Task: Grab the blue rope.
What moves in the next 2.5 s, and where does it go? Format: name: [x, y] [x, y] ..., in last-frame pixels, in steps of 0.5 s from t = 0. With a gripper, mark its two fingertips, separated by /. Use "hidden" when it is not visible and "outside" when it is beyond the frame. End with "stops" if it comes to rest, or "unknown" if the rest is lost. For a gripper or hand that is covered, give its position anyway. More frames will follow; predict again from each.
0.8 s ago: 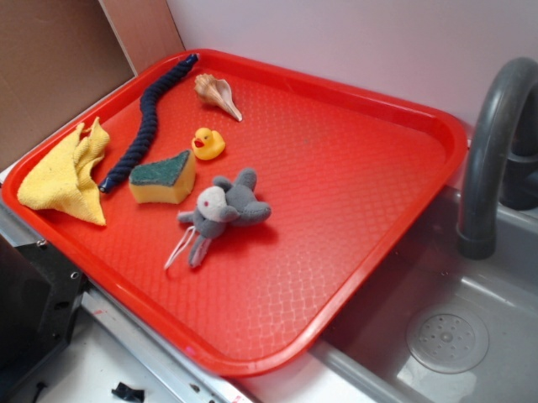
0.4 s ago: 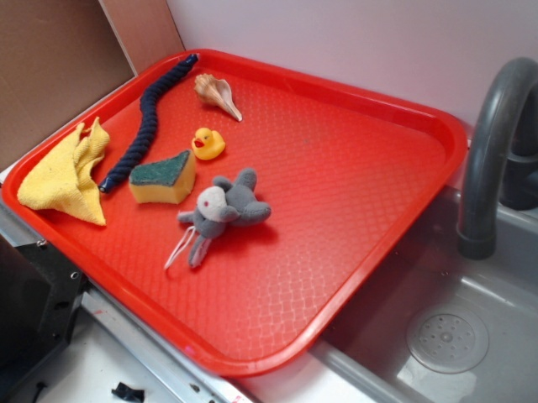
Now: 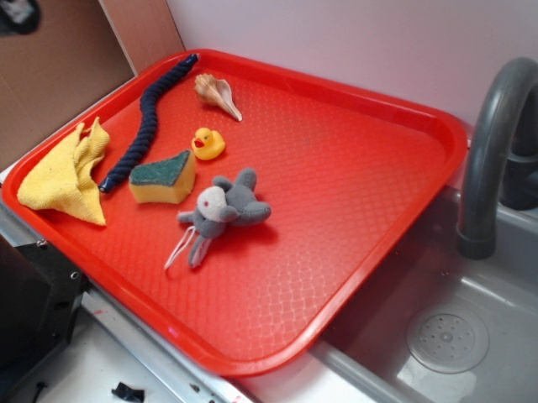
robot's right gripper: outside/[29, 17] [48, 65]/[108, 48] [109, 97]/[161, 82] [132, 136]/[182, 127] [150, 132]/[184, 126] [151, 131]/[171, 130]

